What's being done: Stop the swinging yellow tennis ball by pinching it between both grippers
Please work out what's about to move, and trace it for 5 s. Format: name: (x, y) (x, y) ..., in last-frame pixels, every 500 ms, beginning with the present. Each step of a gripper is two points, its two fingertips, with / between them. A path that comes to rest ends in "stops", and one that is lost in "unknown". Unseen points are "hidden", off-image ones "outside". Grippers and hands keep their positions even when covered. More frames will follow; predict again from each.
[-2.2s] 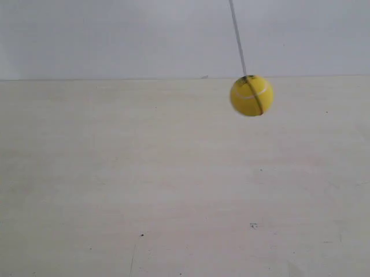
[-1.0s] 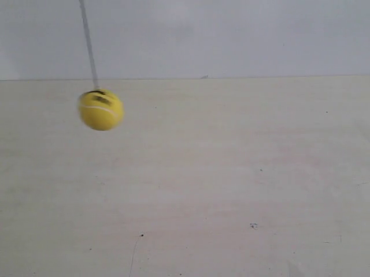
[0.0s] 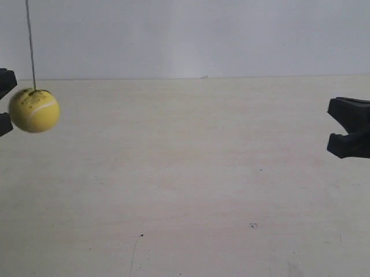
yellow tennis ball: (34, 111) (177, 97) (207, 85) (207, 84) (200, 86) (166, 91) (154, 103) (156, 111) (160, 116) (157, 112) (155, 110)
robot's left gripper: (6, 75)/(9, 75) (59, 80)/(61, 81) (95, 100)/(96, 102) (99, 98)/(100, 100) (107, 110)/(108, 111) (132, 123)/(132, 125) (130, 117)/(130, 119) (132, 113)/(132, 114) (135, 113)/(136, 115) stops
robot's right gripper: (336, 104)/(336, 104) (280, 104)/(280, 104) (264, 102)/(264, 102) (262, 101)/(262, 101) (261, 90)/(261, 90) (235, 95)/(235, 95) (210, 101)/(210, 101) (189, 106)/(189, 106) (189, 104)/(189, 104) (187, 102)/(187, 102) (187, 90)/(187, 90)

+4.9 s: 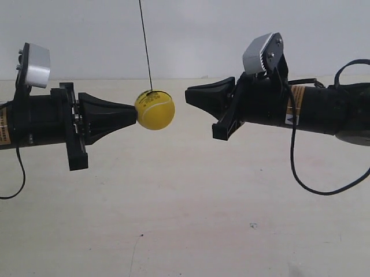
yellow tennis ball: (155, 110) (156, 113) (155, 113) (152, 111) (149, 114) (149, 114) (150, 115) (150, 119) (148, 122) (150, 116) (148, 124)
robot's left gripper: (136, 113)/(136, 115) (136, 114)/(137, 116) (136, 114)/(137, 116) (136, 114)/(137, 116) (137, 118)/(138, 120) (137, 118)/(138, 120) (136, 120)/(137, 122) (106, 104)/(107, 105) (102, 108)/(103, 110) (103, 110)/(104, 112) (108, 110)/(109, 112)
robot's right gripper: (188, 94)/(188, 94) (187, 92)/(187, 92) (183, 107)/(183, 107) (178, 105)/(178, 105) (166, 110)/(166, 110) (166, 110)/(166, 110) (170, 111)/(170, 111) (189, 103)/(189, 103) (187, 100)/(187, 100) (189, 105)/(189, 105) (188, 99)/(188, 99)

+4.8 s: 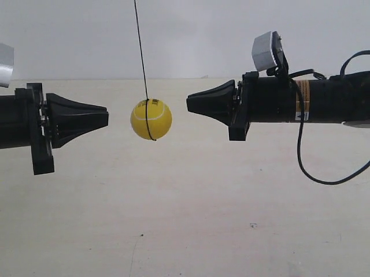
yellow tennis ball: (151, 119) (147, 125) (150, 113) (146, 123) (147, 118) (148, 113) (148, 122) (151, 121) (146, 118) (140, 124) (151, 114)
robot's left gripper: (108, 115)/(108, 117) (80, 54)/(81, 57) outside stops
robot's right gripper: (188, 103)/(188, 103) (209, 49)/(209, 49) outside outside outside outside outside outside outside outside outside

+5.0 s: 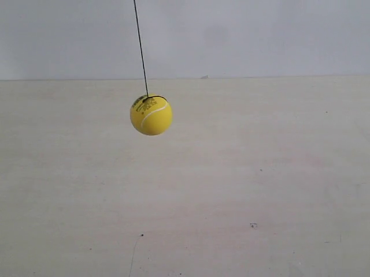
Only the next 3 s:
yellow tennis ball: (151, 114) (151, 122) (153, 123) (155, 123) (150, 145) (149, 152) (153, 140)

